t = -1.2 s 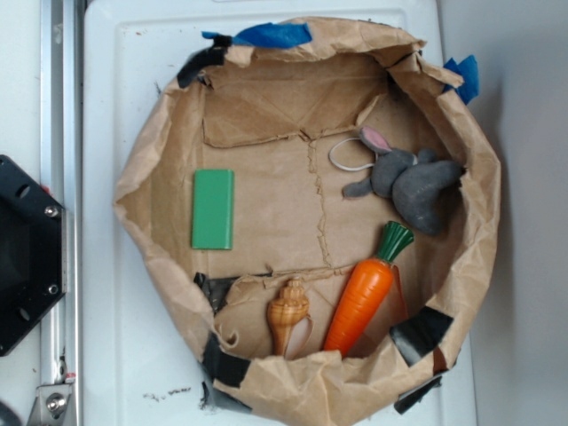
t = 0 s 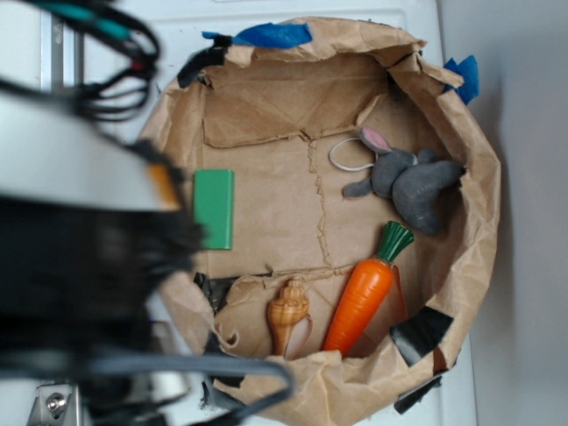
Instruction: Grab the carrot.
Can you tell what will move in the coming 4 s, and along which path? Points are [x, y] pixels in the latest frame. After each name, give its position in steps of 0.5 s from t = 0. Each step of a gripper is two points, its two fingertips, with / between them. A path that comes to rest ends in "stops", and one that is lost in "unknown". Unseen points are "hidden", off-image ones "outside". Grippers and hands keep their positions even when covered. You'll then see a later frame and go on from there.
black robot gripper: [146, 195]/[138, 333] [312, 195]/[304, 331] [319, 182]/[314, 315] [333, 202]/[324, 316] [346, 222]/[334, 316] [370, 240]/[359, 322] [367, 260]/[355, 333] [369, 273]/[362, 321] [364, 262]/[358, 308]

